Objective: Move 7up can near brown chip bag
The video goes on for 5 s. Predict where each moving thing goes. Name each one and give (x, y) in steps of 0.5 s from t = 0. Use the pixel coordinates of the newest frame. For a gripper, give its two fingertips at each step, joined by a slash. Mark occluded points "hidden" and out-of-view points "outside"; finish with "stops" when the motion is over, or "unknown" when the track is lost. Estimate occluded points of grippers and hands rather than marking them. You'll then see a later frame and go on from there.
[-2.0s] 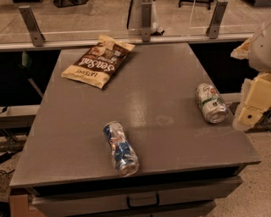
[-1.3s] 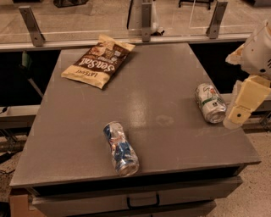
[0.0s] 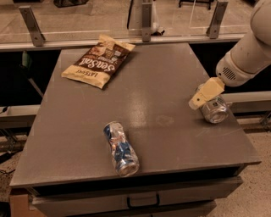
silver and green 7up can: (211, 103) (211, 103) (215, 102) (216, 100) (223, 89) (232, 79) (224, 72) (195, 62) (169, 56) (150, 52) (140, 51)
robot gripper with yellow fingers: (192, 106)/(210, 84) (192, 107)/(210, 86) (195, 105)/(216, 93) (198, 102)/(218, 92) (206, 90)/(225, 81) (213, 81)/(233, 71) (207, 75)/(226, 64) (180, 65)/(196, 52) (156, 59)/(169, 44) (138, 56)/(147, 40) (129, 55)/(137, 39)

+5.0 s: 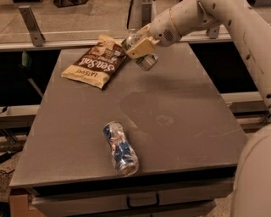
silver and green 7up can: (140, 51) (140, 57) (134, 53) (127, 47) (123, 44) (119, 44) (117, 47) (117, 53) (116, 61) (116, 65) (119, 66)
robot gripper with yellow fingers: (129, 55)/(137, 39) (130, 60)/(138, 41) (125, 57)/(133, 37) (118, 51)/(127, 31) (113, 48)/(123, 26) (110, 49)/(119, 28) (108, 51)/(117, 31) (107, 57)/(116, 36) (111, 68)/(121, 37) (115, 77)/(130, 36) (121, 80)/(139, 38)

